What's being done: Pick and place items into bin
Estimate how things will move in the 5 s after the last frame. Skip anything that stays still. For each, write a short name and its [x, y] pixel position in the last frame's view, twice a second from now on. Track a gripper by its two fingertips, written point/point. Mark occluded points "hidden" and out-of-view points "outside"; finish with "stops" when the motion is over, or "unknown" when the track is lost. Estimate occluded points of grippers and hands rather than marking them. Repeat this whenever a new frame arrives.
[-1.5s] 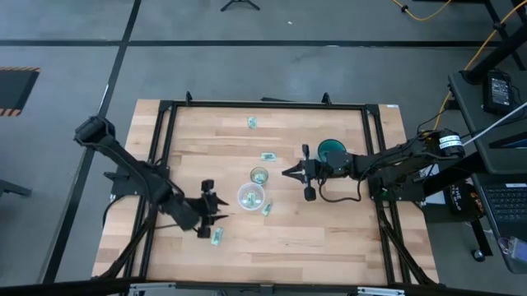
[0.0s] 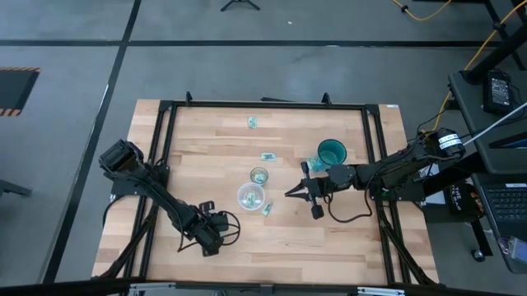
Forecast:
small green candy packet: hidden hidden hidden hidden [221, 212] [229, 207] [237, 202] [245, 197] [247, 198] stops
robot's left gripper: [219, 226]/[220, 234] [219, 231]/[219, 231] [218, 230]/[218, 230] [222, 223]/[222, 224] [225, 206]/[225, 206] [238, 195]/[238, 195] [243, 191]/[243, 191] [251, 189]/[251, 189] [254, 193]/[254, 193] stops
robot's right gripper: [285, 197]/[285, 195] [285, 197]/[285, 195] [285, 197]/[285, 195] [286, 197]/[285, 195] [286, 194]/[285, 193] [285, 194]/[285, 193] [282, 187]/[282, 186] [279, 180]/[279, 179] stops

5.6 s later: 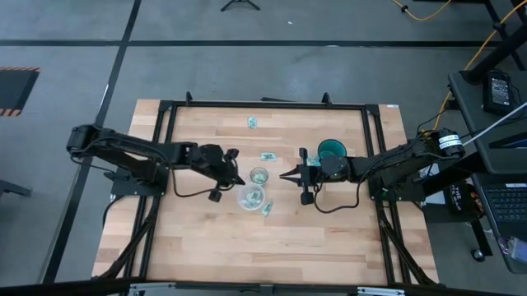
small green candy packet: [267, 209] [267, 209] [267, 209] [267, 209] [267, 209] [267, 209] [267, 208] [267, 207] [265, 208] [274, 202] [271, 192]
robot's left gripper: [245, 184]/[245, 184] [236, 184]/[236, 184] stops
robot's right gripper: [280, 178]/[280, 176] [280, 178]/[280, 176] [283, 190]/[283, 188] [281, 196]/[280, 195] [271, 209]/[270, 204] [271, 211]/[269, 202] [271, 209]/[270, 200] [270, 209]/[269, 200] [271, 205]/[271, 205] [280, 201]/[280, 201] [278, 187]/[278, 187]

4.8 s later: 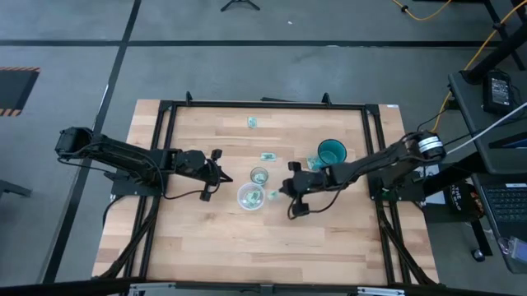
small green candy packet: [274, 195] [266, 188] [264, 181] hidden hidden hidden hidden hidden hidden hidden hidden
robot's right gripper: [280, 192]/[280, 192] [273, 186]/[273, 186] [271, 181]/[271, 181] [268, 175]/[268, 175] [267, 172]/[267, 172] [267, 170]/[267, 170] [266, 170]/[266, 170] [265, 173]/[265, 172] [264, 174]/[263, 171] [260, 176]/[260, 169] [255, 178]/[255, 171]

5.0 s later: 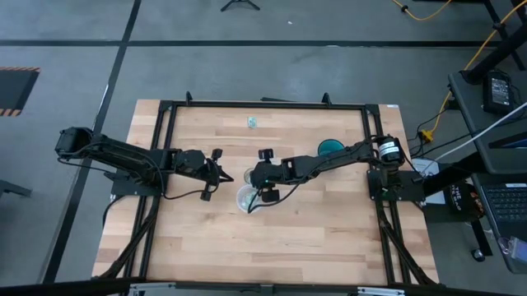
robot's left gripper: [234, 180]/[234, 180] [234, 180]/[234, 180] [236, 166]/[236, 170] [233, 151]/[235, 160] [236, 132]/[241, 140] [245, 120]/[250, 127] [247, 123]/[253, 129] [249, 121]/[255, 127] [249, 121]/[255, 127] [250, 122]/[256, 127] [251, 127]/[252, 127]
robot's right gripper: [255, 178]/[255, 171] [258, 171]/[258, 165] [272, 164]/[272, 163] [283, 156]/[284, 155] [285, 150]/[285, 149] [285, 147]/[286, 146] stops

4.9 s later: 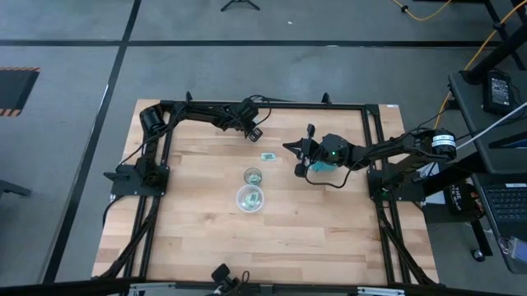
small green candy packet: hidden hidden hidden [248, 140] [244, 156] [242, 175] [243, 187] hidden hidden hidden [249, 200]
robot's left gripper: [251, 125]/[252, 127] [250, 131]/[250, 131] [251, 128]/[251, 128] [247, 141]/[247, 141] [240, 160]/[240, 161] [240, 177]/[240, 177] [245, 191]/[245, 191] [249, 199]/[249, 199] [248, 200]/[248, 200] [248, 197]/[248, 199] [250, 195]/[249, 200]
robot's right gripper: [283, 146]/[283, 145] [283, 146]/[283, 145] [283, 146]/[283, 145] [282, 148]/[282, 147] [282, 148]/[282, 147] [280, 152]/[280, 151] [279, 158]/[280, 157] [279, 160]/[279, 159] [279, 165]/[279, 164] stops

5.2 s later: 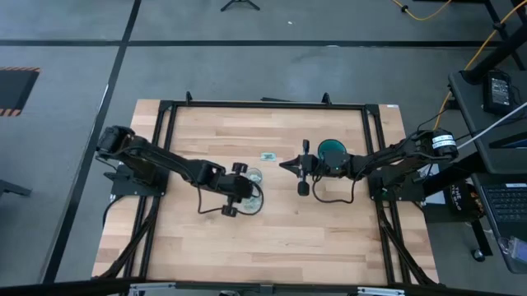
robot's left gripper: [249, 191]/[248, 195] [242, 179]/[242, 179] [240, 167]/[240, 168] [237, 158]/[237, 158] stops
robot's right gripper: [279, 166]/[279, 165] [280, 169]/[280, 168] [278, 166]/[278, 165] [276, 149]/[276, 148] [292, 143]/[293, 142] [301, 144]/[303, 139] [303, 152]/[307, 143] [305, 157]/[309, 148] [309, 161]/[312, 151] stops

